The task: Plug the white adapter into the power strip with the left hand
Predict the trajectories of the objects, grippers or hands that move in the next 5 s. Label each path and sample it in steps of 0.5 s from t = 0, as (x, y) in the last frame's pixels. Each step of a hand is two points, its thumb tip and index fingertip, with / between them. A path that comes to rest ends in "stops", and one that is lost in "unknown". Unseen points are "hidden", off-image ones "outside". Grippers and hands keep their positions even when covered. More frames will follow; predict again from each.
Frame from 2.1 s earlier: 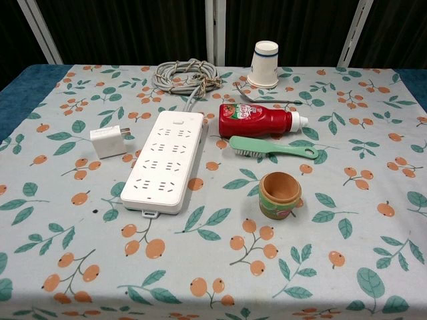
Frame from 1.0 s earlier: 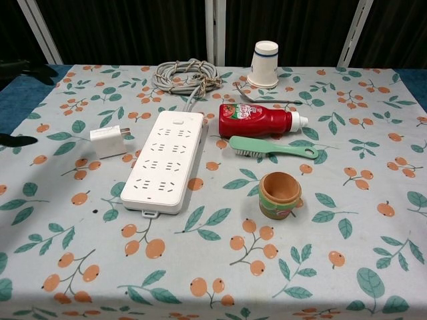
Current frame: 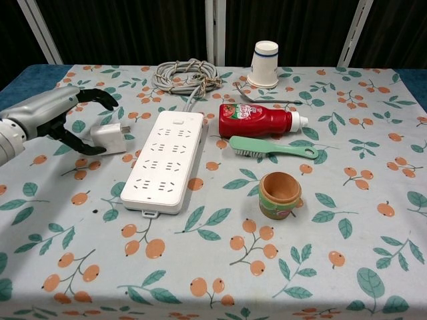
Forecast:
white power adapter: (109, 139) (109, 140) (105, 137) (81, 128) (79, 141) (88, 143) (87, 145) (87, 145) (87, 145) (88, 144) (97, 129)
left robot hand: (106, 150)/(117, 105) (106, 150)/(111, 124) (103, 147)/(107, 125) (75, 138)/(86, 116) (69, 147)/(86, 130) (77, 147)/(98, 131) (72, 151)/(99, 134) (77, 154)/(98, 128) (82, 151)/(97, 129) (84, 151)/(95, 131) (97, 136)/(103, 114)

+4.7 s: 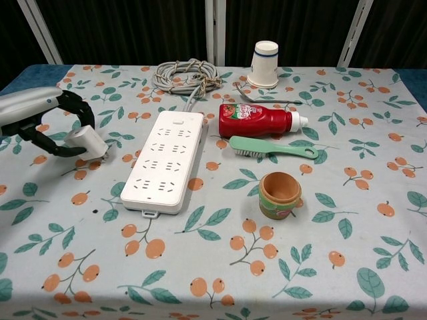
white power adapter: (87, 143) (103, 119) (132, 123) (154, 127) (149, 128) (147, 129) (148, 131) (151, 133) stops
left robot hand: (86, 150)/(93, 129) (105, 127)/(109, 103) (134, 131)/(140, 107) (157, 134)/(163, 111) (152, 136)/(160, 113) (150, 137)/(158, 114) (150, 140)/(160, 117) (154, 142)/(163, 119) (157, 144)/(167, 121) (159, 145)/(169, 123) (151, 149)/(178, 110)

